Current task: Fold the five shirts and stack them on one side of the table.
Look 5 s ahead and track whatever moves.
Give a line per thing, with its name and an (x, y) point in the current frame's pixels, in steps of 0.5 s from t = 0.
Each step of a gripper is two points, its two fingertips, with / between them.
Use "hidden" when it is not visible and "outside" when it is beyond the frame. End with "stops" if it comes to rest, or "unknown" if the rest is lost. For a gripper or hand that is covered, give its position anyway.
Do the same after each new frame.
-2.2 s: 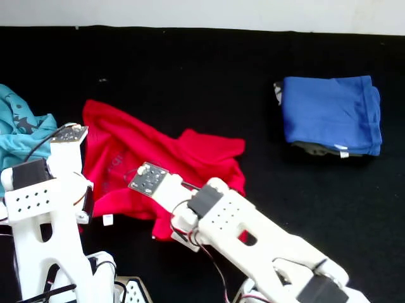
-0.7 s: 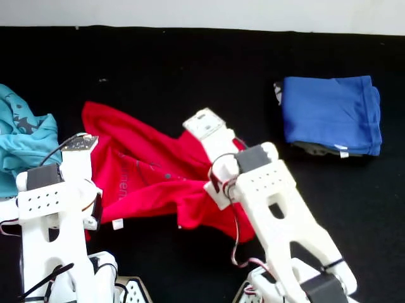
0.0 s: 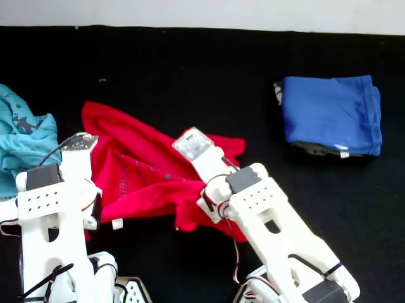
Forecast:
red shirt: (161, 176) (180, 160) (200, 140) (216, 103) (224, 114) (242, 117) (235, 160) (201, 138) (191, 134) (185, 137) (185, 130)
left gripper: (87, 221)/(83, 222) (77, 182)/(73, 183) (67, 145)/(63, 145) (56, 114)/(51, 112) (49, 118)/(43, 117) (41, 133)/(34, 133) (43, 154)/(35, 153) (85, 104)/(80, 103) (85, 96)/(80, 95) (79, 98)/(75, 97) (52, 99)/(47, 98)
right gripper: (214, 201)/(218, 198) (250, 145)/(255, 143) (287, 88)/(294, 88) (329, 30)/(341, 31) (371, 21)/(382, 22) (397, 22)/(404, 24) (404, 46)/(404, 49) (291, 20)/(301, 20) (283, 27)/(292, 26) (287, 38)/(295, 38) (306, 30)/(318, 31)

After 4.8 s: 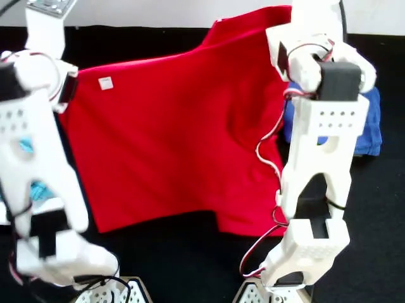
red shirt: (182, 125) (190, 138) (195, 146) (182, 132) (169, 118) (162, 111) (164, 115) (166, 118) (168, 115) stops
left gripper: (63, 86)/(58, 85) (35, 118)/(29, 117) (15, 138)/(8, 137) (27, 113)/(21, 111) (39, 87)/(33, 86) (49, 74)/(44, 73) (58, 81)/(53, 80) (66, 85)/(62, 84) (70, 83)/(66, 82) (71, 82)/(66, 80) (74, 73)/(69, 73)
right gripper: (295, 18)/(304, 18) (324, 47)/(339, 49) (340, 66)/(361, 69) (306, 40)/(329, 42) (273, 15)/(298, 16) (249, 4)/(275, 3) (240, 15)/(265, 10) (232, 21)/(256, 13) (227, 10)/(251, 4) (224, 13)/(248, 7) (226, 7)/(251, 2)

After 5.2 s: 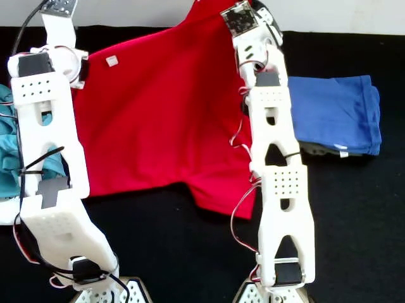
red shirt: (170, 112) (171, 119) (173, 126) (175, 123) (175, 129) (173, 137) (175, 135) (173, 136) (173, 138) (175, 139) (176, 142)
left gripper: (75, 70)/(70, 69) (80, 81)/(75, 80) (84, 91)/(81, 91) (91, 95)/(87, 94) (90, 101)/(86, 100) (90, 100)/(86, 99) (94, 98)/(90, 96) (84, 95)/(79, 93) (82, 99)/(78, 98) (84, 106)/(80, 105) (86, 119)/(81, 118)
right gripper: (227, 4)/(252, 1) (229, 22)/(252, 21) (230, 41)/(251, 42) (240, 24)/(262, 21) (236, 40)/(257, 36) (239, 75)/(257, 71) (253, 65)/(273, 63) (241, 75)/(263, 69) (247, 80)/(271, 73) (258, 81)/(284, 76) (268, 89)/(294, 85)

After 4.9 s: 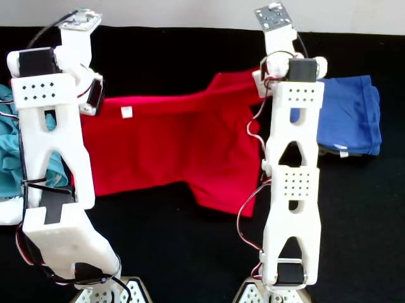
red shirt: (176, 140) (176, 148) (175, 153) (172, 155) (172, 156) (173, 155) (173, 154) (173, 151) (170, 149) (166, 147) (166, 147)
left gripper: (85, 112)/(81, 110) (87, 147)/(83, 146) (87, 171)/(83, 170) (87, 178)/(82, 178) (74, 167)/(59, 165) (82, 140)/(66, 138) (86, 136)/(70, 133) (78, 126)/(75, 125) (71, 122)/(67, 122) (64, 118)/(60, 119) (63, 126)/(53, 126)
right gripper: (268, 82)/(294, 78) (267, 116)/(291, 113) (263, 146)/(286, 143) (253, 173)/(277, 166) (258, 172)/(288, 162) (247, 148)/(276, 139) (232, 126)/(252, 120) (237, 109)/(242, 108) (234, 108)/(239, 107) (230, 107)/(235, 105) (223, 115)/(235, 111)

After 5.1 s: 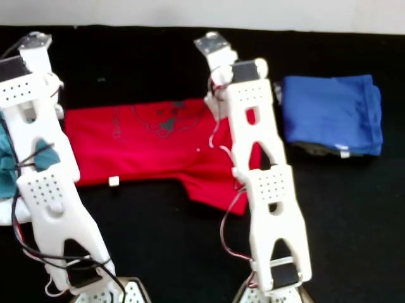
left gripper: (63, 128)/(52, 128) (78, 162)/(68, 160) (79, 170)/(73, 169) stops
right gripper: (221, 116)/(235, 112) (218, 136)/(230, 132) (205, 149)/(216, 144) (203, 170)/(214, 165) (210, 173)/(220, 169) (218, 175)/(227, 172) (222, 176)/(231, 173) (222, 176)/(231, 172) (221, 175)/(231, 172) (213, 189)/(223, 185) (206, 177)/(216, 172)

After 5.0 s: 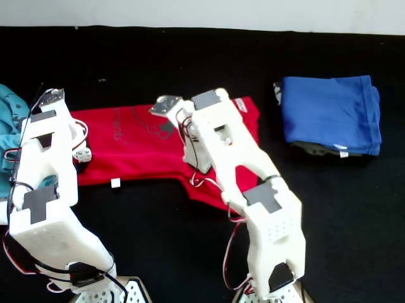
red shirt: (166, 147) (166, 147) (166, 147) (166, 147) (166, 145) (164, 140) (159, 134) stops
left gripper: (79, 170)/(73, 169) (79, 170)/(73, 169) (79, 170)/(73, 169) (79, 170)/(73, 169) (79, 170)/(73, 169) (79, 170)/(73, 169) (79, 170)/(73, 169) (79, 170)/(73, 169) (79, 170)/(73, 169) (69, 168)/(63, 168) (49, 170)/(44, 170)
right gripper: (206, 177)/(216, 172) (198, 193)/(210, 187) (201, 200)/(209, 196) (207, 204)/(211, 201) (215, 192)/(219, 190) (222, 155)/(226, 153) (222, 127)/(227, 125) (225, 111)/(233, 109) (209, 118)/(222, 114) (202, 117)/(215, 112) (205, 106)/(217, 101)

